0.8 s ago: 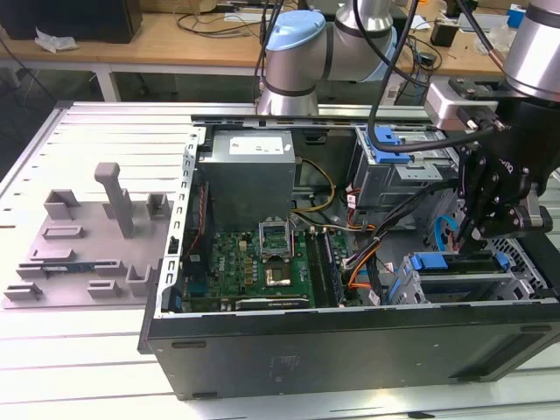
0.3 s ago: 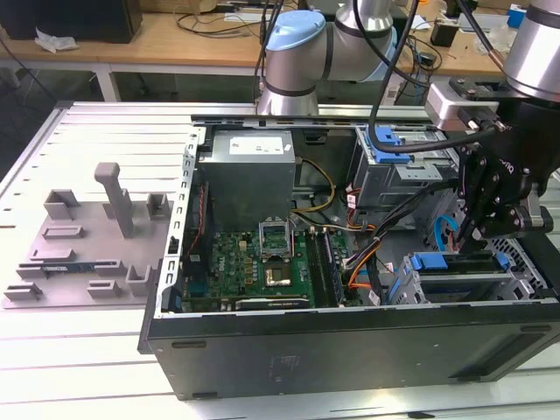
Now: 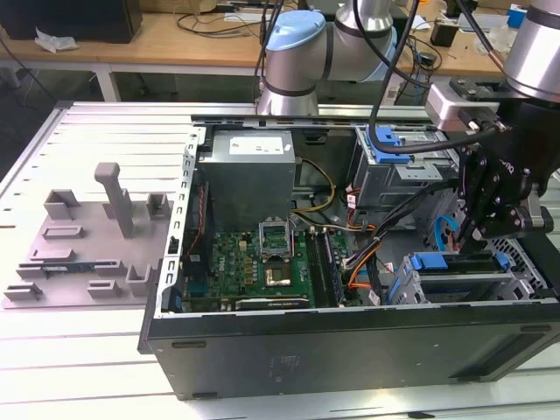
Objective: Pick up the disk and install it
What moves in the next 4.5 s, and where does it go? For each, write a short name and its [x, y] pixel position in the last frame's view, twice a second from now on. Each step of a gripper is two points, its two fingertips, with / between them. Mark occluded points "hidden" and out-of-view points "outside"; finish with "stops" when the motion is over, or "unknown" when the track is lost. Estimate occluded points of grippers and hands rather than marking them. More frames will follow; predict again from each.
gripper: [467, 242]/[469, 246] [467, 242]/[469, 246] [467, 243]/[469, 247] [467, 244]/[469, 248] [466, 245]/[468, 249] [464, 248]/[466, 252] [462, 250]/[465, 254] [467, 234]/[475, 248] [472, 223]/[481, 236] [476, 218]/[478, 220]

